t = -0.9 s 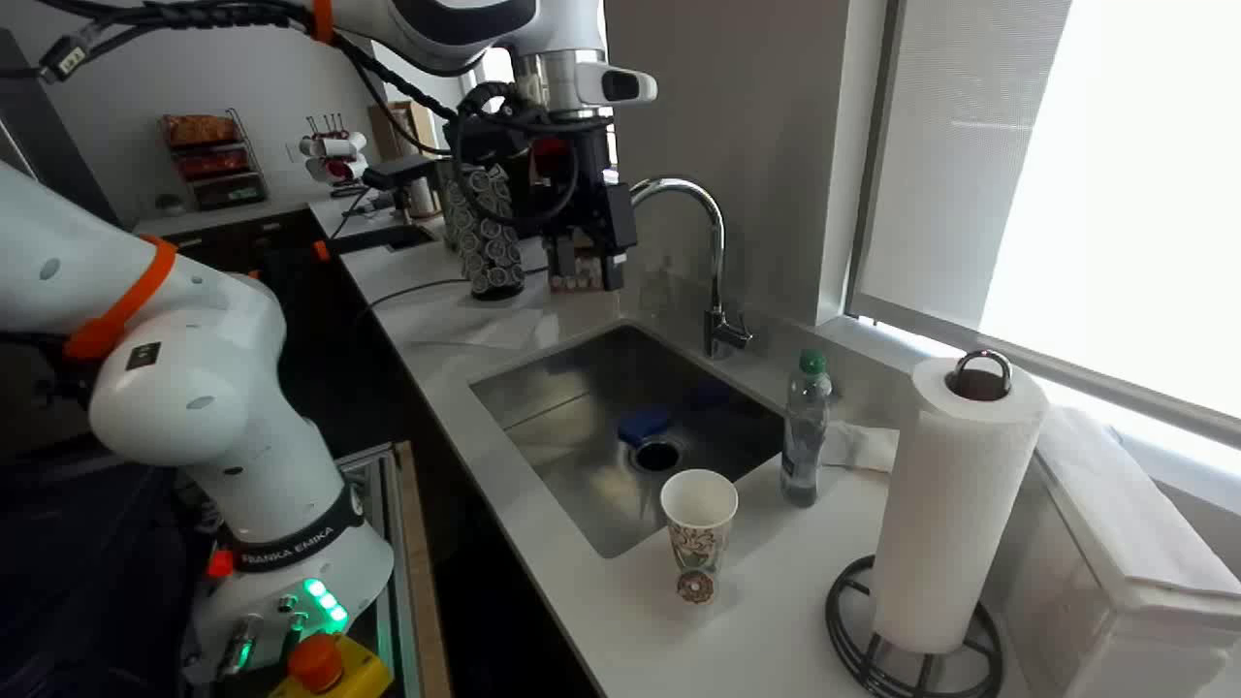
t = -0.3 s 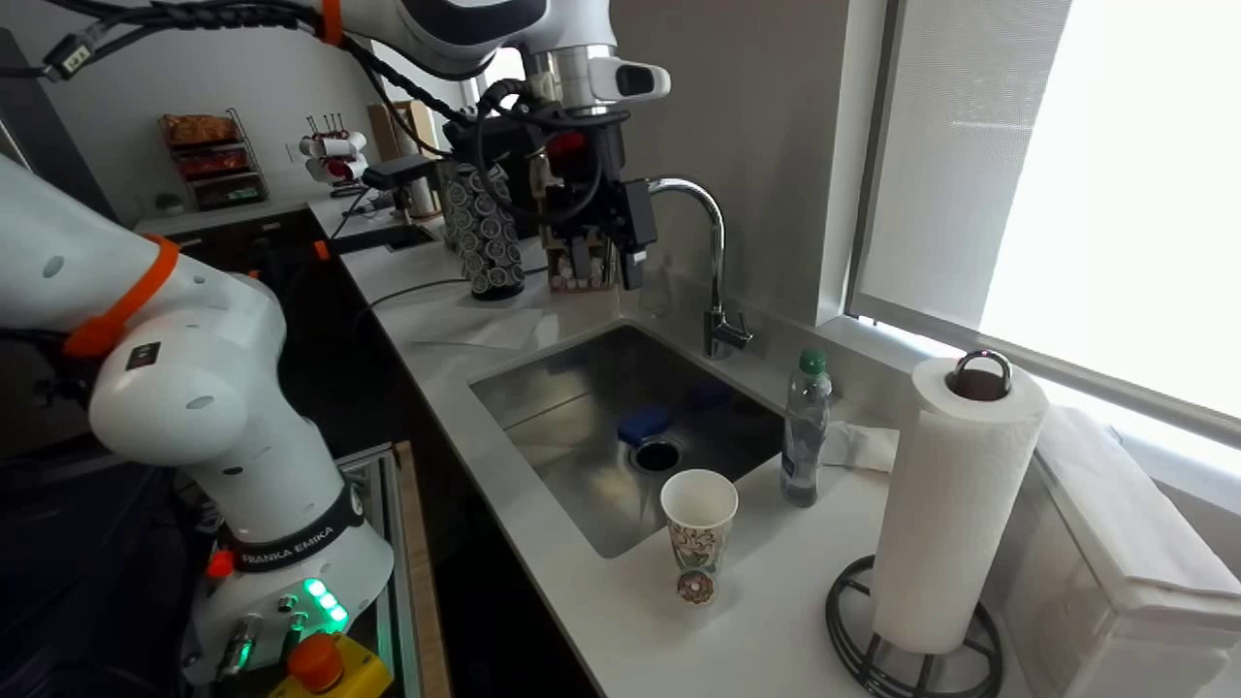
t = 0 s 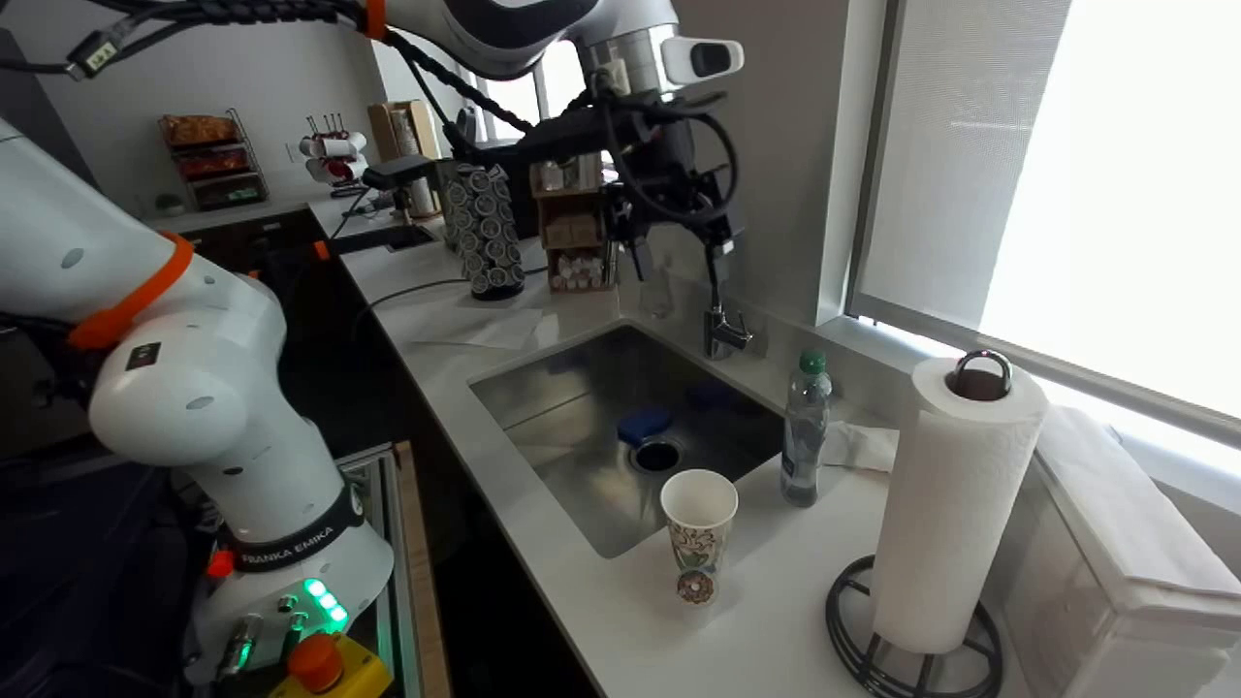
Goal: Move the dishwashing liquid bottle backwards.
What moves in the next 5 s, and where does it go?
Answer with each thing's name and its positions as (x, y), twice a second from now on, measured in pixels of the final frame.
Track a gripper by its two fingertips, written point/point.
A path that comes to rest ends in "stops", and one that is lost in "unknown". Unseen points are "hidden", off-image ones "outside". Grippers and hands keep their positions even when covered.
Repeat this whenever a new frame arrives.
gripper: (713, 282)/(647, 280) (791, 307)/(714, 302) (803, 316)/(728, 309) (817, 327)/(746, 316) (833, 353)/(768, 336) (832, 364)/(772, 343) (837, 370)/(788, 349) (842, 373)/(800, 351) (825, 374)/(794, 355) stops

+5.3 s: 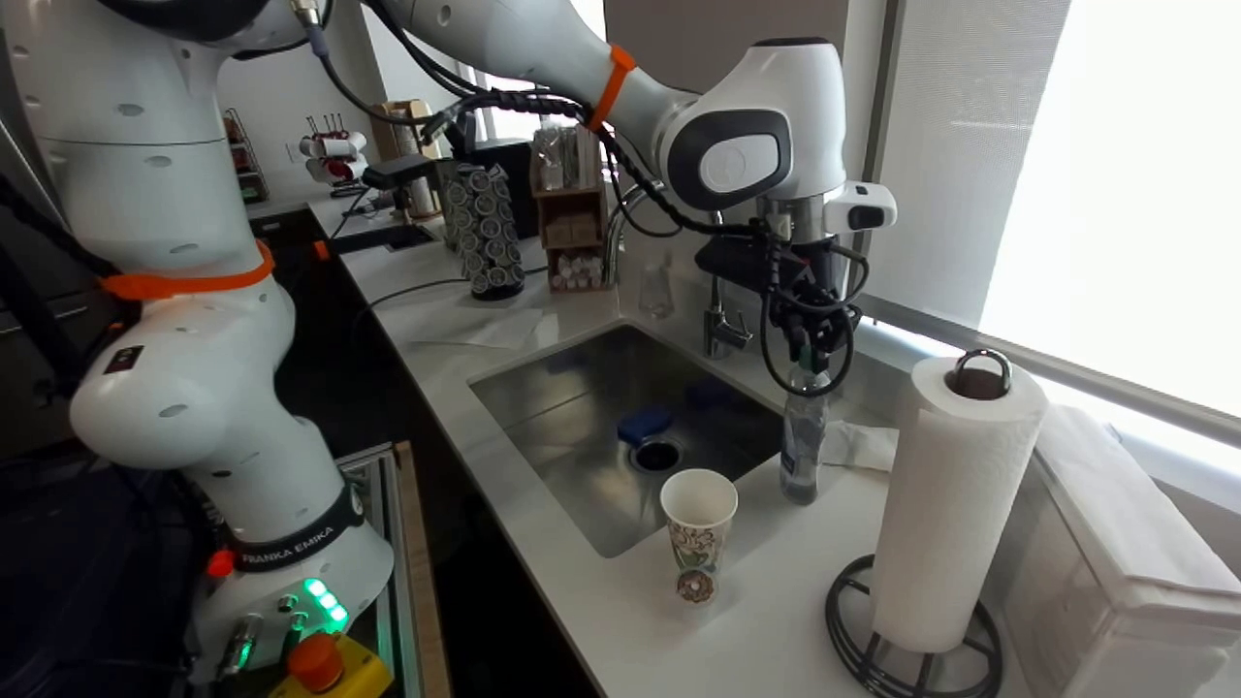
dishwashing liquid bottle: (805, 429) (788, 352) (773, 326) (773, 330) (781, 338) (785, 334) stops
gripper: (820, 371)/(800, 361) (798, 293)/(775, 291) (781, 268)/(758, 269) (783, 274)/(761, 275) (790, 286)/(769, 287) (798, 281)/(777, 283) (801, 283)/(781, 284) (815, 265)/(776, 268) (786, 257)/(734, 251) (731, 258)/(685, 246) (651, 257)/(623, 239)

